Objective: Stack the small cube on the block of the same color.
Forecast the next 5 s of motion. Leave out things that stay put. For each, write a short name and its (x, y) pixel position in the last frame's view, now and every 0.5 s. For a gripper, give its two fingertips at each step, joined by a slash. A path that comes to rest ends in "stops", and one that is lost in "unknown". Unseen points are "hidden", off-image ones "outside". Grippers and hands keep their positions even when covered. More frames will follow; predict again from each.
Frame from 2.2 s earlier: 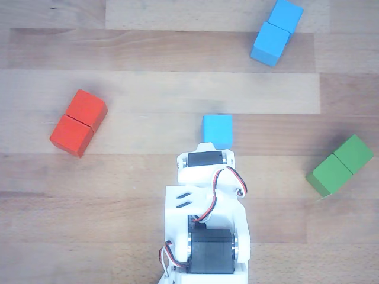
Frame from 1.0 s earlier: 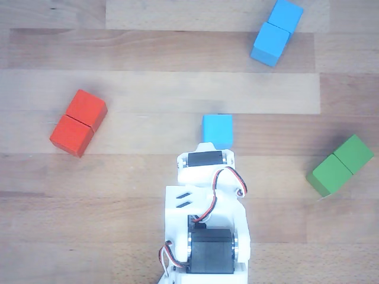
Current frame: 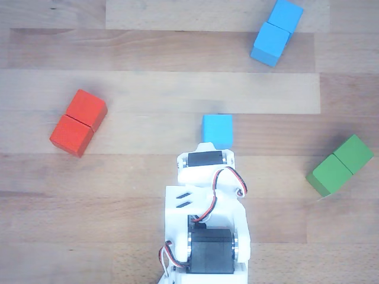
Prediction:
white robot gripper: (205, 148)/(206, 155) (205, 148)/(206, 155) (205, 148)/(206, 155) (207, 142)/(207, 149) (209, 121)/(210, 128) (212, 112)/(212, 120) (218, 124)/(219, 135) (225, 124)/(225, 144) (225, 116)/(224, 154) (225, 111)/(223, 155) (225, 112)/(223, 151)

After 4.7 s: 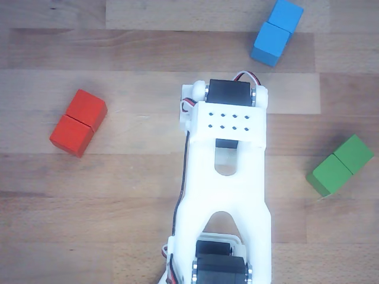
white robot gripper: (225, 110)/(223, 153) (224, 114)/(223, 150) (224, 117)/(222, 148) (225, 110)/(224, 140) (233, 67)/(231, 99) (267, 24)/(263, 57) (279, 16)/(273, 48) (283, 16)/(278, 47) (284, 15)/(278, 46) (286, 4)/(278, 46) (310, 10)/(300, 53)

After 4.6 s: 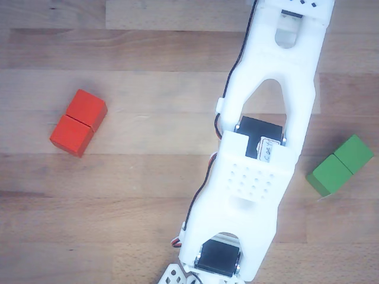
white robot gripper: (286, 2)/(278, 46) (316, 12)/(305, 54) (347, 23)/(332, 62) (302, 59)/(294, 92) (217, 112)/(220, 139) (198, 134)/(203, 157) (198, 141)/(202, 163) (198, 143)/(203, 164) (200, 143)/(203, 164) stops

